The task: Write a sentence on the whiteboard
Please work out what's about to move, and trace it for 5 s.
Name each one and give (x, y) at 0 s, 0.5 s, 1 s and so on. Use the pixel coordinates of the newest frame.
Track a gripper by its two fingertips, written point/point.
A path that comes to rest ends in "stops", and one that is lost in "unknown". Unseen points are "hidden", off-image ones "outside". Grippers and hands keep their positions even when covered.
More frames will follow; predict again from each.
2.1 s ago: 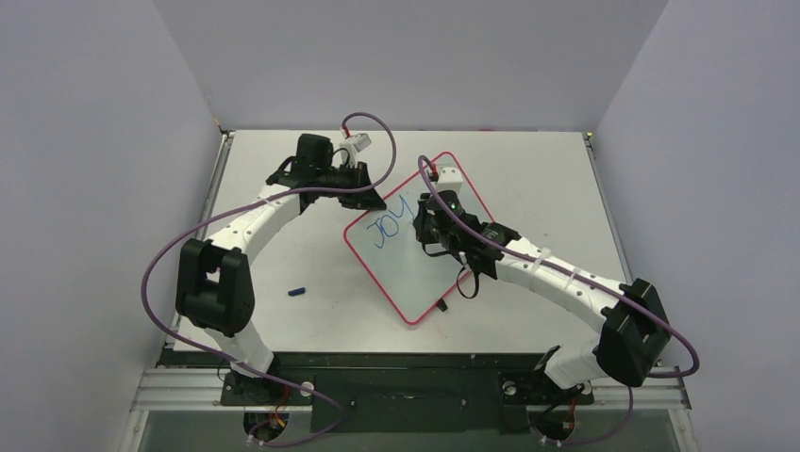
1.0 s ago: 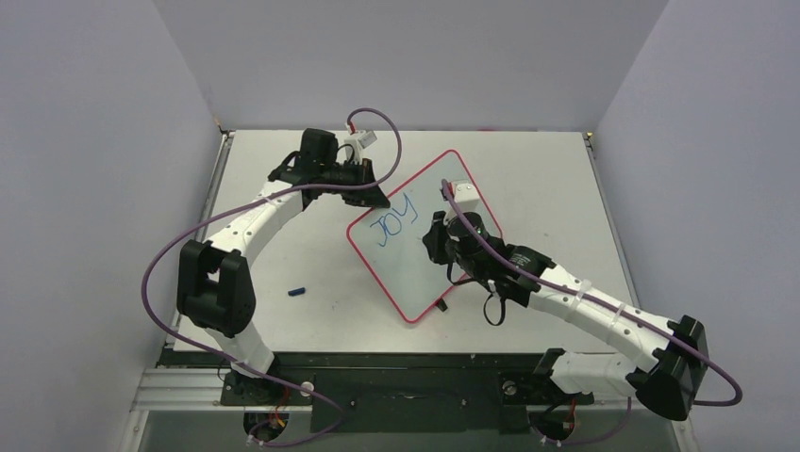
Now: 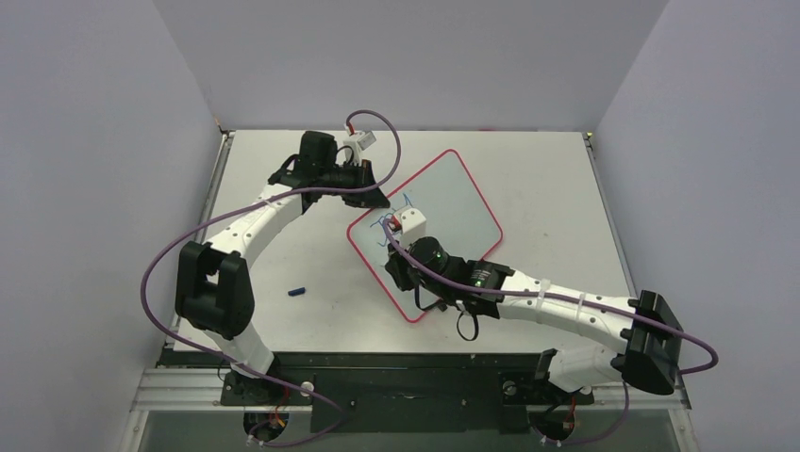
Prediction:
robot's right gripper: (387, 266)/(391, 263) (382, 271)/(386, 268) (385, 263)/(389, 261) (384, 263)/(388, 261) (388, 282)/(392, 279) (391, 274)/(396, 272) (383, 260)/(387, 258) (376, 261)/(380, 258) (379, 264)/(383, 262) (392, 244)/(397, 242) (394, 254)/(399, 252)

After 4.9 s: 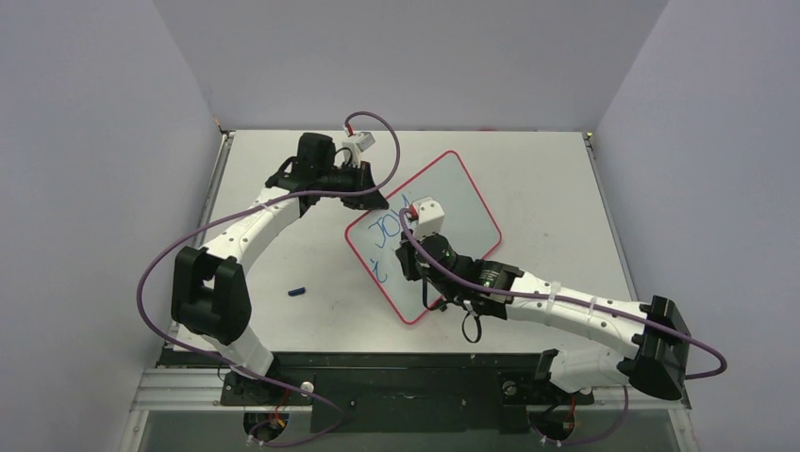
blue marker pen: (400, 255) (392, 260) (391, 266) (394, 274) (395, 275) (390, 268) (389, 262) (394, 263) (399, 268) (403, 272) (407, 286)
robot's right gripper: (398, 251)/(402, 250) (389, 260)/(393, 258) (389, 261)/(393, 259) (393, 273)/(398, 271) (396, 275)/(400, 273) (388, 267)/(393, 265) (390, 257)/(395, 255) (392, 258)/(396, 257) (397, 265)/(401, 264) (403, 271)/(408, 269) (408, 287)/(412, 285)

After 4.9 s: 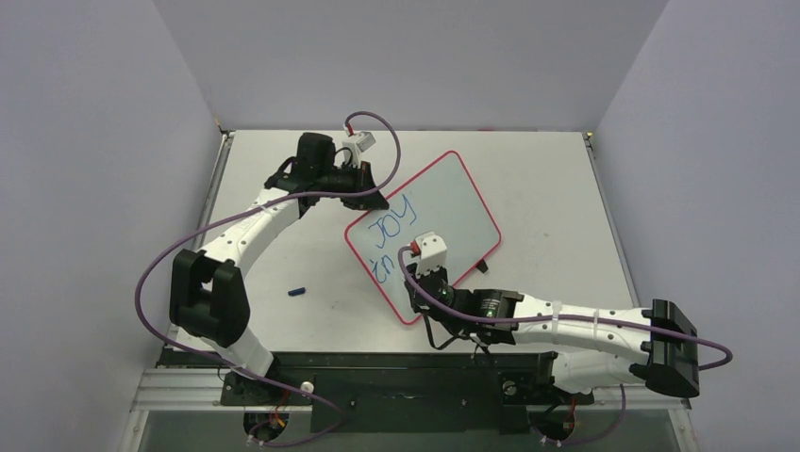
robot's right gripper: (407, 282)/(411, 280) (404, 293)/(409, 291) (406, 289)/(410, 287) (406, 287)/(411, 285) (406, 285)/(411, 283) (403, 286)/(407, 284) (401, 288)/(405, 286) (392, 294)/(396, 291) (394, 290)/(398, 288) (401, 286)/(405, 284) (399, 282)/(403, 280)

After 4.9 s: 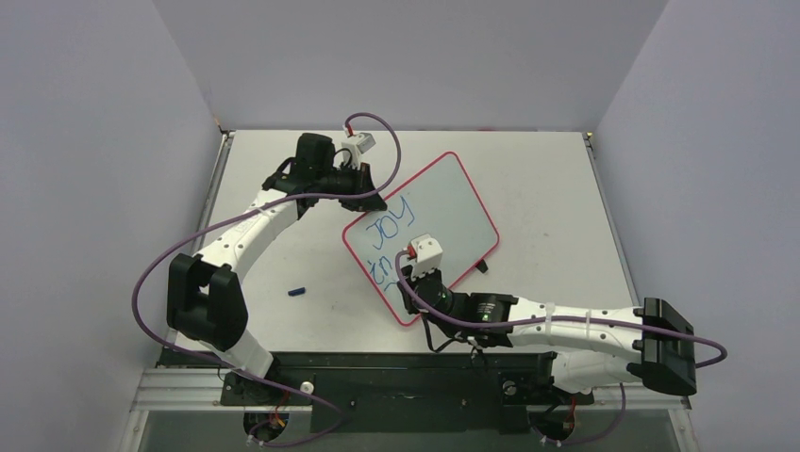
blue marker pen: (401, 283) (395, 283) (395, 287) (405, 299) (411, 296) (416, 280) (415, 276) (409, 281) (406, 285) (407, 293) (410, 293)
robot's right gripper: (399, 282)/(404, 281) (393, 284)/(397, 282) (393, 287)/(397, 285) (402, 302)/(406, 300) (408, 301)/(412, 299) (406, 281)/(410, 279) (414, 275)/(419, 273) (406, 280)/(410, 278) (404, 282)/(408, 280) (404, 295)/(408, 293) (413, 293)/(417, 291)

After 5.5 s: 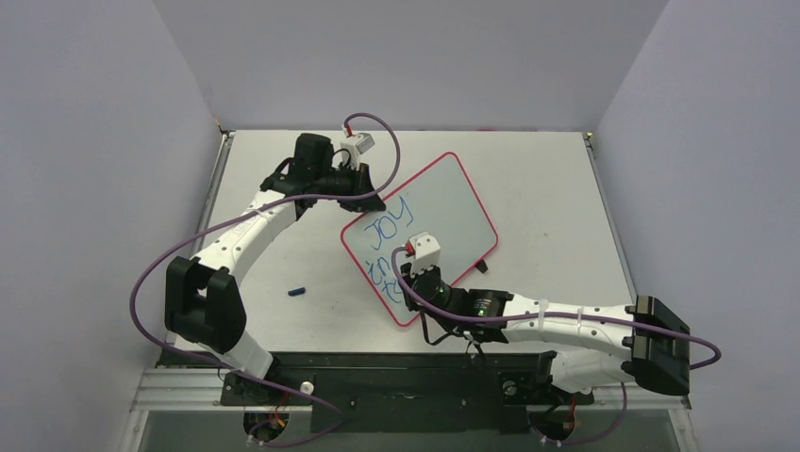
robot's right gripper: (401, 280)/(405, 278) (405, 278)/(409, 277) (414, 271)/(418, 269) (413, 271)/(418, 270) (412, 271)/(416, 269) (408, 274)/(412, 272) (408, 281)/(412, 279) (416, 282)/(420, 280) (412, 271)/(417, 269) (412, 271)/(417, 269) (419, 283)/(423, 281)

